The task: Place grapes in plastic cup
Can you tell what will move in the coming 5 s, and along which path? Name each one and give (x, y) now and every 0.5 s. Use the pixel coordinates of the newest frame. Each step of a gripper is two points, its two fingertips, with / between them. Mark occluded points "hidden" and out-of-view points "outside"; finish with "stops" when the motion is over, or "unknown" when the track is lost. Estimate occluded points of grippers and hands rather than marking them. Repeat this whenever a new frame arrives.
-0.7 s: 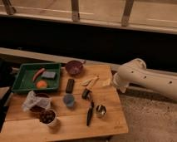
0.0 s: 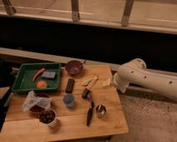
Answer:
robot's right gripper: (105, 86)/(124, 90) (105, 86)/(124, 90) (105, 86)/(124, 90) (105, 86)/(124, 90) (94, 87)/(113, 87) (71, 94)/(90, 88) (64, 101)/(82, 91) (65, 104)/(82, 94) (50, 106)/(67, 93) (40, 113)/(57, 96) (37, 119)/(54, 102)

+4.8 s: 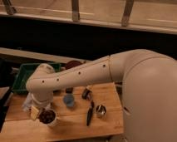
bunch of dark grapes: (47, 117) (49, 118) (50, 119) (51, 119) (52, 118) (54, 112) (59, 100) (68, 85) (68, 88) (67, 93) (68, 96)
white paper cup: (48, 118) (50, 120) (51, 121) (52, 121) (53, 121) (54, 118) stops
robot's right gripper: (37, 118)/(53, 100) (40, 119)/(54, 106) (46, 115)/(50, 111) (47, 113)/(50, 111) (47, 111)/(50, 108) (49, 106)/(51, 103) (52, 94)/(55, 91) (63, 78)/(67, 75) (65, 80)/(68, 78) (63, 82)/(66, 80) (63, 87)/(68, 85)

